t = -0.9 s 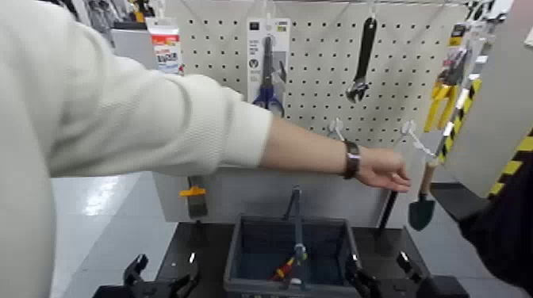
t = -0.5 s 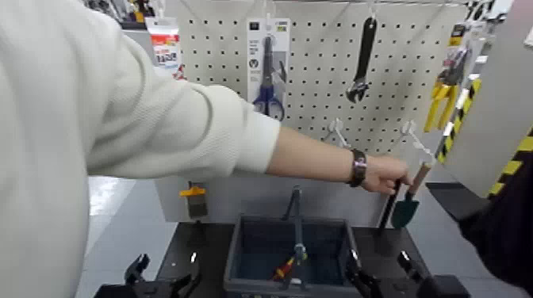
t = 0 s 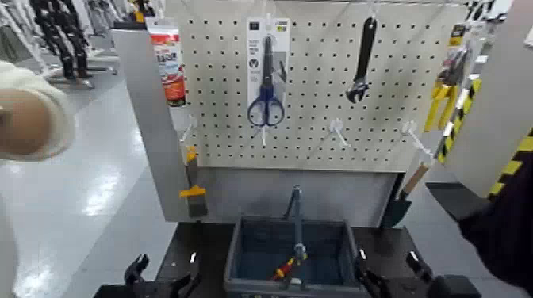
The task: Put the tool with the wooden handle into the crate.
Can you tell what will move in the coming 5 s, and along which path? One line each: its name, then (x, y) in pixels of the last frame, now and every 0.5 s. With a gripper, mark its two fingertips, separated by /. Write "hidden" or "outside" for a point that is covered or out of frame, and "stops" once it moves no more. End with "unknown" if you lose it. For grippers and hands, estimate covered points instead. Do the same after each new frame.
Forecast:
robot's right gripper: (359, 258)/(409, 258) (387, 255)/(435, 247) (410, 242)/(457, 229) (424, 230)/(467, 215) (429, 218)/(467, 202) (422, 203)/(455, 186) (409, 196)/(437, 178) (399, 187)/(419, 174) (400, 179)/(403, 176) (402, 178)/(404, 177) (407, 174)/(409, 173)

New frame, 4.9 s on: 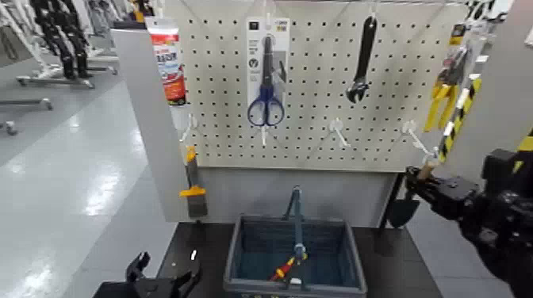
green garden trowel with wooden handle: (410, 197) (413, 194) (408, 196) (391, 199) (366, 208) (339, 222) (326, 230) (317, 254) (298, 272) stops
robot's right gripper: (406, 175)/(407, 174) (410, 171)/(412, 170) (409, 173)/(410, 172) (393, 172)/(394, 171) (366, 183)/(367, 183) (342, 199)/(343, 199) (325, 209)/(327, 208) (318, 214)/(325, 213) (321, 217)/(341, 215) (327, 217)/(355, 215) (339, 227)/(377, 223)

